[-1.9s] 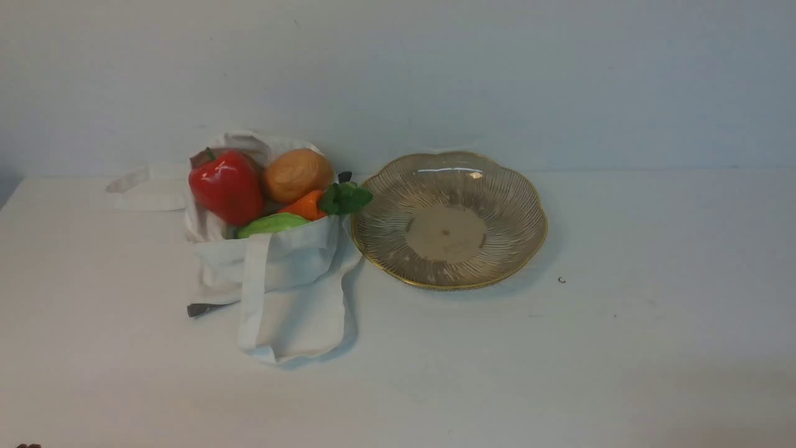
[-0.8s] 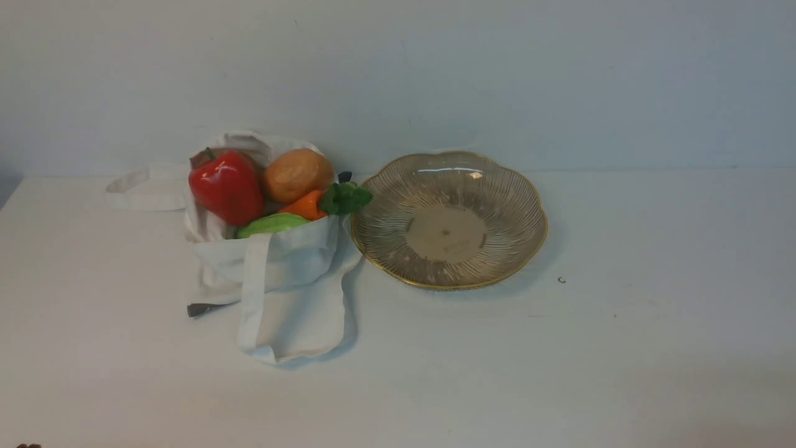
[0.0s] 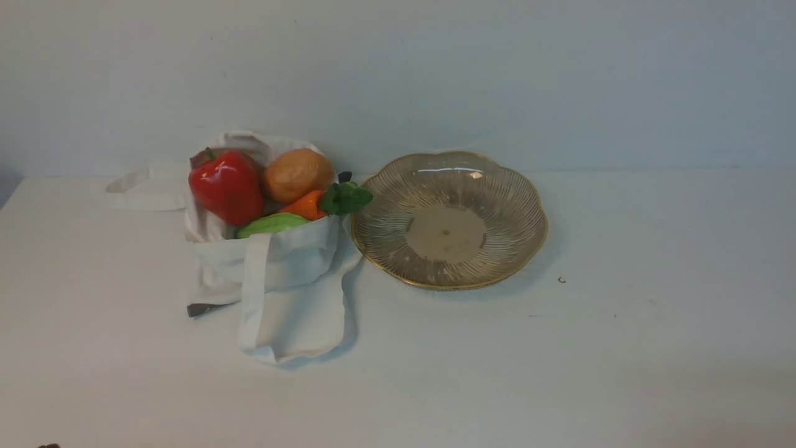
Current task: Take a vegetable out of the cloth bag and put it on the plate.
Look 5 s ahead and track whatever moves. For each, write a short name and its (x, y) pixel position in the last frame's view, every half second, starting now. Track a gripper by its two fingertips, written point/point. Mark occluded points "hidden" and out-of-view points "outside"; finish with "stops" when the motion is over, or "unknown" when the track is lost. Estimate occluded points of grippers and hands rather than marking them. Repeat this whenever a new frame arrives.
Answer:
red bell pepper: (226, 187) (226, 187) (226, 187) (228, 187) (230, 188) (245, 181) (315, 138) (411, 146) (499, 186) (486, 222) (485, 225)
robot's left gripper: outside (92, 423)/(92, 423) (173, 353)/(173, 353) (201, 201)/(222, 198) (189, 190)/(246, 184) (204, 187)/(252, 181) (202, 122)/(254, 117) (465, 133)/(516, 145) (472, 183)/(520, 193) (464, 157)/(516, 165) (457, 172)/(507, 178)

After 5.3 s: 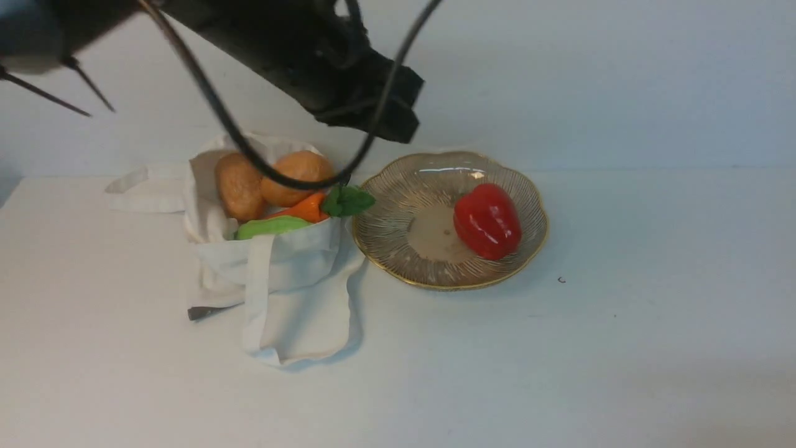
robot's left gripper: (386, 126)/(390, 127) (204, 240)/(204, 240) (166, 367)/(166, 367) (146, 410)/(146, 410) outside outside stops

